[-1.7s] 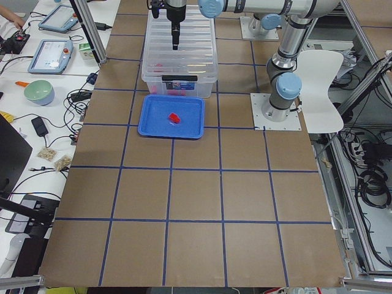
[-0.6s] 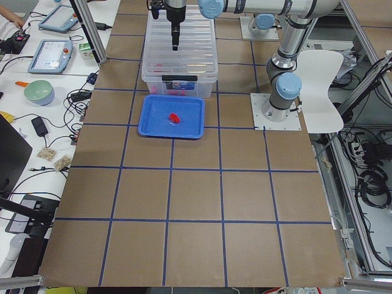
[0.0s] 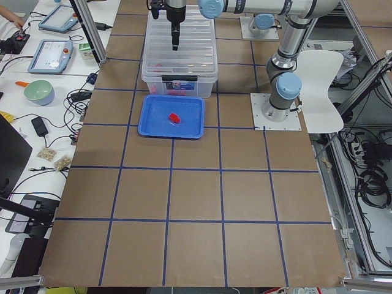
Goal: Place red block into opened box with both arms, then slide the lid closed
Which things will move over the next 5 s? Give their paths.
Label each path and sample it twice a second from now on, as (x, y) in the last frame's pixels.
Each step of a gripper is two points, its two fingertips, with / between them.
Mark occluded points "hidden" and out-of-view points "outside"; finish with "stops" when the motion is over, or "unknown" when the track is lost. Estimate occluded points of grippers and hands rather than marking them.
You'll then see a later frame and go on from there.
red block: (175, 118) (175, 118) (175, 118) (175, 118) (175, 118) (175, 118) (175, 118) (175, 118) (175, 119) (173, 107) (170, 89)
clear ribbed box lid: (181, 39) (181, 39) (181, 39) (181, 39) (181, 39) (181, 35) (181, 24) (181, 20) (181, 16) stops
black robot gripper: (175, 50)/(175, 46) (175, 50)/(175, 46) (175, 50)/(175, 46) (175, 50)/(175, 46) (175, 59)/(175, 55) (174, 83)/(174, 78) (168, 108)/(169, 103) (168, 116)/(170, 110) (169, 123)/(171, 117) (168, 114)/(170, 109) (166, 95)/(167, 90)

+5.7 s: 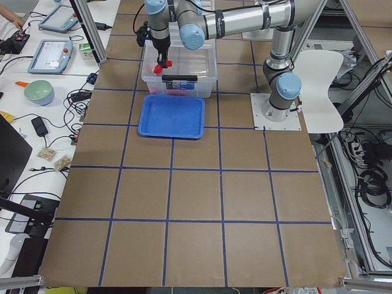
red block: (166, 63) (171, 66) (173, 71) (175, 75) stops
clear ribbed box lid: (181, 15) (181, 15) (181, 15) (181, 15) (181, 15) (181, 15) (181, 15) (181, 15) (181, 16) (181, 23) (181, 30)
black robot gripper: (163, 67)/(163, 64) (168, 70)/(168, 66) (170, 75)/(170, 70) (170, 76)/(170, 70) (167, 62)/(167, 57) (164, 48)/(164, 43) (168, 50)/(168, 46) (174, 56)/(174, 51) (174, 53)/(174, 49) (173, 51)/(174, 46) (172, 49)/(173, 44)

